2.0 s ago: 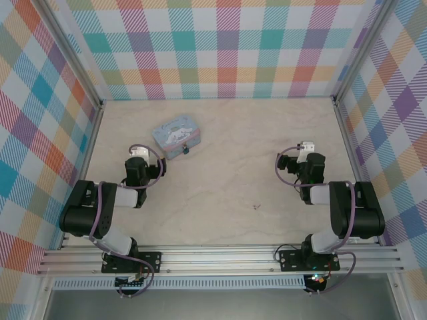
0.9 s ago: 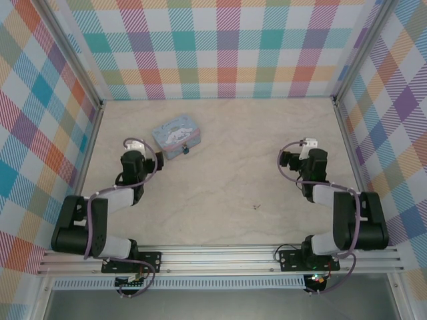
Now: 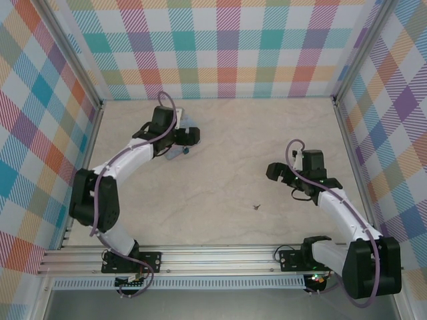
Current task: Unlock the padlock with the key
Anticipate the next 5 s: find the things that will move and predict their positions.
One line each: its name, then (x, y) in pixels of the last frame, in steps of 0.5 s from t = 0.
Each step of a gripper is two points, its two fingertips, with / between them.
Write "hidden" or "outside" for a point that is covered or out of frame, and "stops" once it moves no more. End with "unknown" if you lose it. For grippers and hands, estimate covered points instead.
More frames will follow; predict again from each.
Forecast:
light blue cartoon tin box: (177, 137) (177, 137) (186, 146) (195, 155) (197, 157) stops
small blue padlock: (185, 150) (185, 150) (194, 159) (202, 168) (205, 171) (205, 171) (206, 172) (206, 172) (206, 172) (206, 172) hidden
robot's left gripper: (173, 129)/(195, 131) (183, 129)/(203, 134) (186, 134)/(206, 139) (200, 149)/(220, 158) (204, 152)/(223, 162) (188, 146)/(210, 154) (180, 145)/(203, 152) (177, 146)/(201, 151) (184, 148)/(200, 139) (205, 156)/(211, 144) (216, 164)/(221, 154)
robot's right gripper: (271, 168)/(291, 174) (268, 174)/(288, 180) (268, 175)/(288, 181) (266, 182)/(284, 187) (254, 200)/(268, 201) (250, 200)/(256, 199) (253, 203)/(257, 202) (255, 202)/(255, 201) (241, 178)/(241, 178) (222, 164)/(222, 163) (215, 162)/(215, 161)

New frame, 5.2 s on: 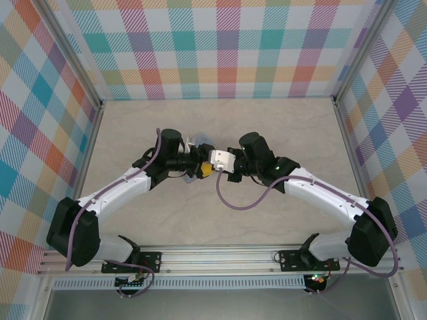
small metal key: hidden hidden hidden hidden hidden (217, 165) (214, 153) (206, 136) (207, 137) (206, 137) (210, 141)
robot's left gripper: (216, 164)/(221, 154) (219, 165)/(223, 154) (220, 165)/(223, 155) (222, 165)/(223, 159) (222, 162)/(222, 162) (221, 161)/(221, 161) (210, 148)/(210, 147) (204, 130)/(204, 129) (205, 130)/(205, 130) (204, 130)/(204, 130) (202, 134)/(206, 129)
robot's right gripper: (215, 162)/(215, 162) (214, 162)/(214, 161) (213, 163)/(213, 162) (214, 164)/(214, 163) (215, 164)/(215, 163) (218, 162)/(220, 157) (228, 153)/(237, 144) (218, 148)/(222, 149) (209, 140)/(212, 140) stops

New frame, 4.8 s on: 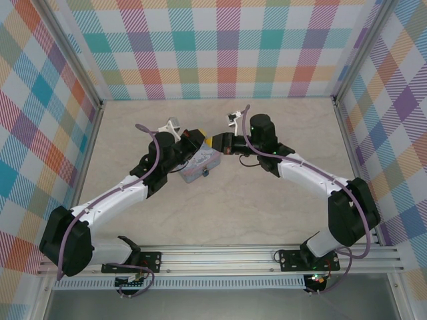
small metal key: (206, 137) (216, 145) hidden hidden hidden hidden (210, 141) (218, 146) stops
robot's left gripper: (204, 130)/(204, 130) (194, 138)/(203, 130) (203, 148)/(209, 141) (208, 153)/(213, 147) (210, 154)/(212, 151) (212, 151)/(212, 151) (208, 138)/(208, 138) (214, 140)/(214, 140) stops
robot's right gripper: (208, 139)/(208, 139) (218, 145)/(218, 145) (222, 152)/(222, 152) (220, 153)/(220, 153) (218, 155)/(218, 155) (217, 156)/(218, 154) (231, 158)/(243, 141) (225, 156)/(229, 145) (223, 152)/(224, 144) (221, 147)/(221, 142) (220, 146)/(220, 144)

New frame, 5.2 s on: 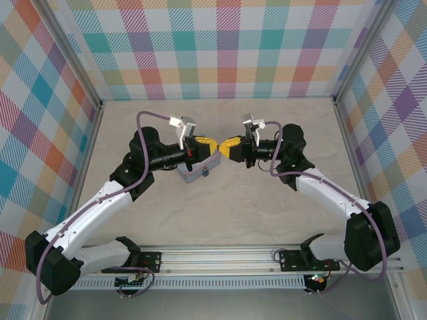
light blue cartoon tin box: (197, 159) (197, 159) (197, 159) (197, 159) (197, 159) (199, 159) (202, 160) (204, 161) (204, 161) (209, 157) (222, 158)
small blue padlock: (206, 172) (206, 172) (206, 172) (206, 172) (206, 172) (206, 174) (207, 176) (208, 177) (208, 177) (211, 174) (217, 174)
small metal key: (219, 146) (220, 147) (232, 153) (248, 162) (253, 165) (257, 165) (261, 165) (264, 165) stops
robot's left gripper: (216, 141)/(216, 141) (213, 138)/(216, 141) (186, 125)/(207, 129) (199, 138)/(220, 138) (214, 149)/(234, 152) (217, 152)/(237, 156) (219, 162)/(237, 168) (205, 159)/(225, 165) (172, 150)/(195, 149) (184, 151)/(203, 150) (205, 141)/(219, 145)
robot's right gripper: (220, 146)/(220, 145) (220, 146)/(220, 146) (234, 150)/(234, 150) (254, 165)/(254, 165) (257, 166)/(258, 166) (263, 168)/(263, 168) (266, 166)/(267, 166) (268, 167)/(268, 167) stops

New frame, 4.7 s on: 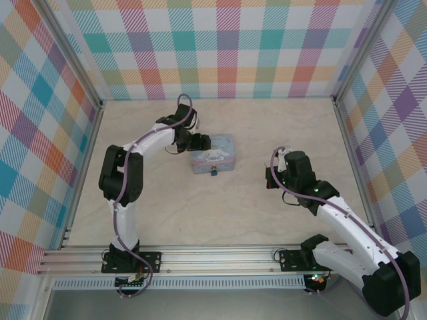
light blue cartoon tin box: (213, 154) (228, 161) stops
small metal key: (266, 166) (267, 166) (265, 167) (253, 163) (246, 161) (242, 160) stops
robot's left gripper: (191, 146)/(207, 146) (213, 142)/(225, 150) (213, 140)/(226, 151) (199, 159)/(214, 167) (204, 177)/(218, 183) (211, 174)/(224, 179) (216, 174)/(226, 179) (219, 175)/(228, 179) (221, 175)/(228, 178) (220, 174)/(227, 176) (220, 173)/(226, 174)
robot's right gripper: (270, 168)/(270, 168) (271, 167)/(271, 167) (269, 168)/(269, 168) (257, 165)/(257, 165) (245, 161)/(245, 161) (241, 158)/(242, 158) stops

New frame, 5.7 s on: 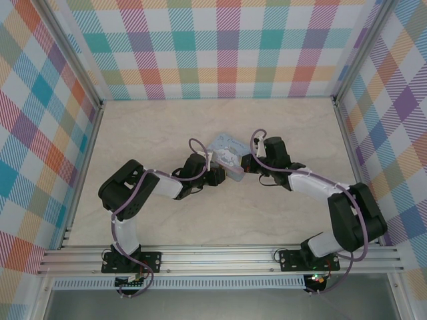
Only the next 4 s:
small metal key: (240, 159) (246, 171) (241, 183) (239, 182) (236, 179) (234, 177) stops
robot's right gripper: (242, 159)/(243, 159) (248, 171)/(249, 171) (243, 187)/(243, 187) (242, 187)/(242, 187) (239, 182)/(240, 182) (237, 179)/(237, 179) stops

